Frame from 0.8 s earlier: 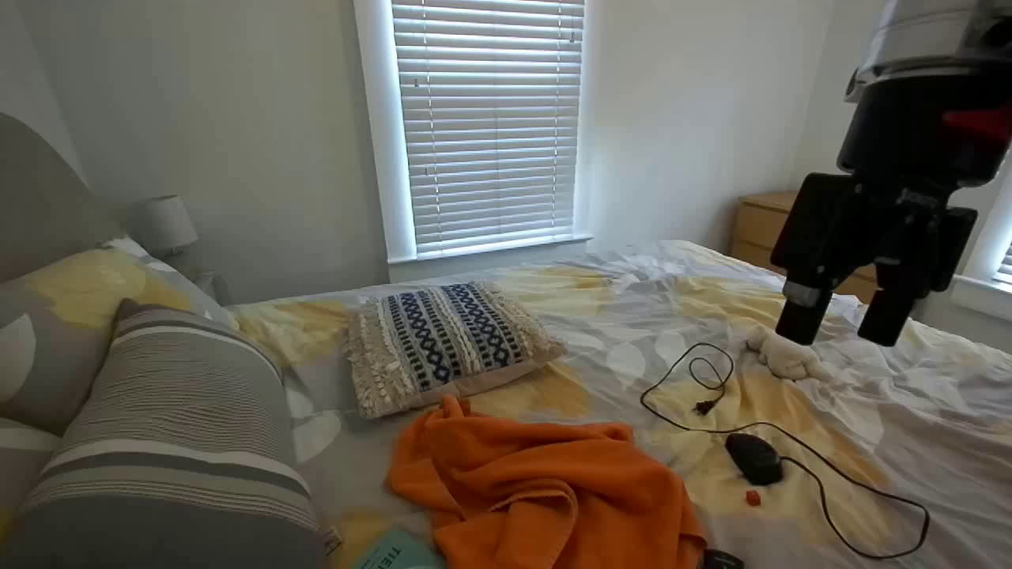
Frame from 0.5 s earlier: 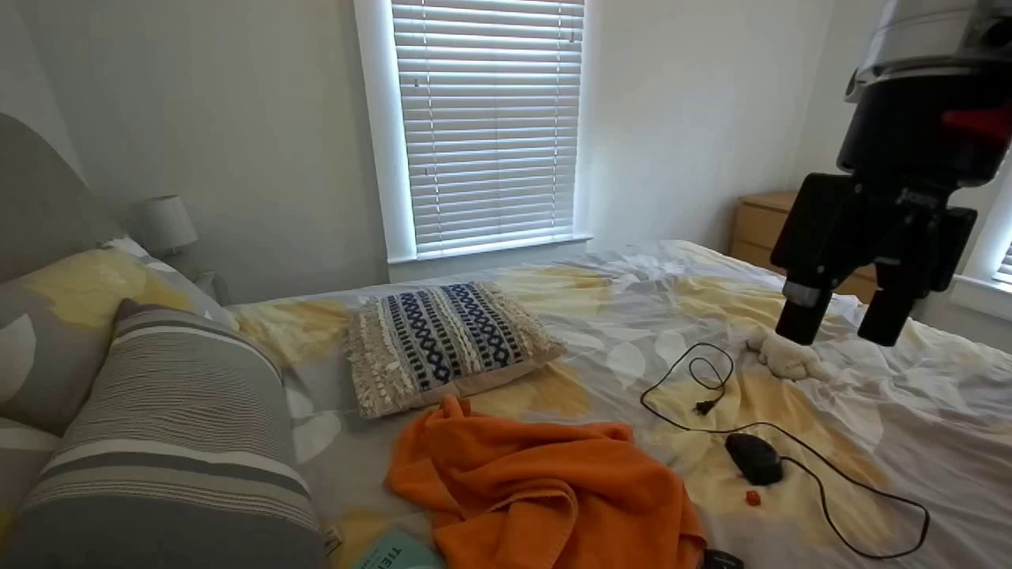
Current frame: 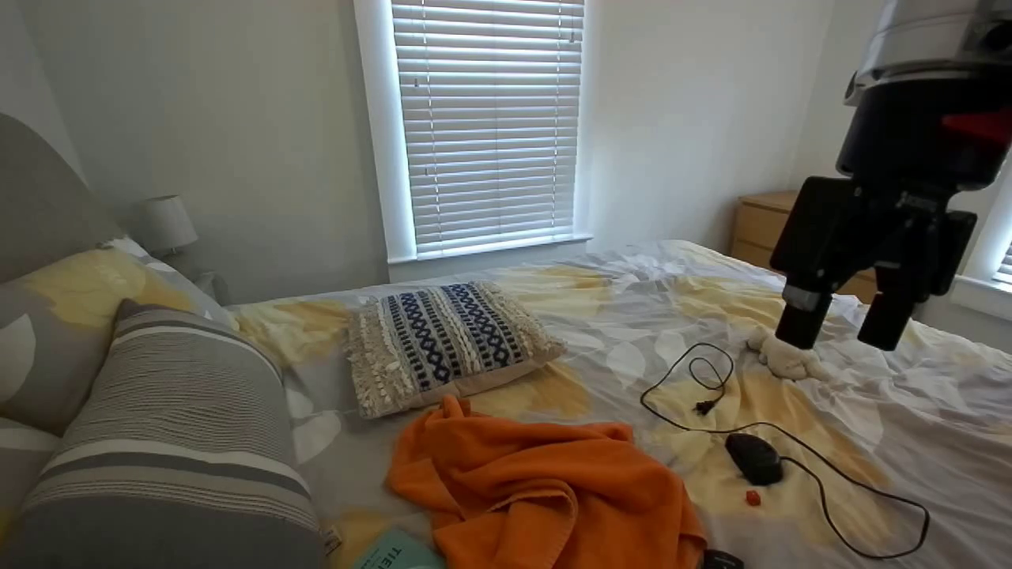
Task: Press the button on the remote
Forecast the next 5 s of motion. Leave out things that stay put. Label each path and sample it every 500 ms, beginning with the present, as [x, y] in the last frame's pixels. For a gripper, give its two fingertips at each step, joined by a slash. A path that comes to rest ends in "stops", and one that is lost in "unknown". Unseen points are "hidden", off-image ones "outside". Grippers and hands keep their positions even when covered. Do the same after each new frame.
gripper: [873, 345]/[797, 344] [880, 481]/[801, 490] outside outside outside outside outside outside outside stops

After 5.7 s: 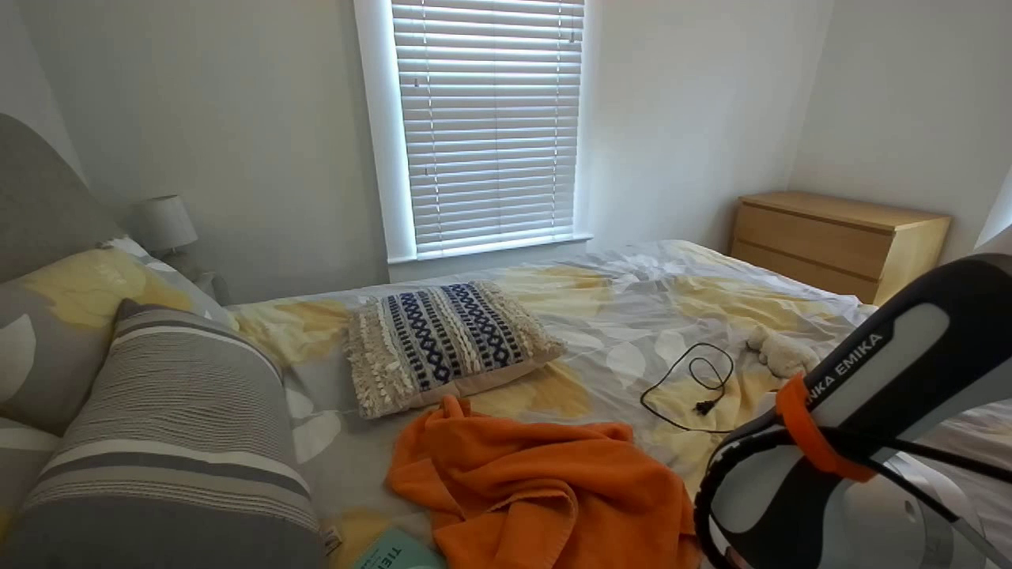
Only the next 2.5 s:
gripper: outside outside outside outside outside [820, 493]/[745, 504]

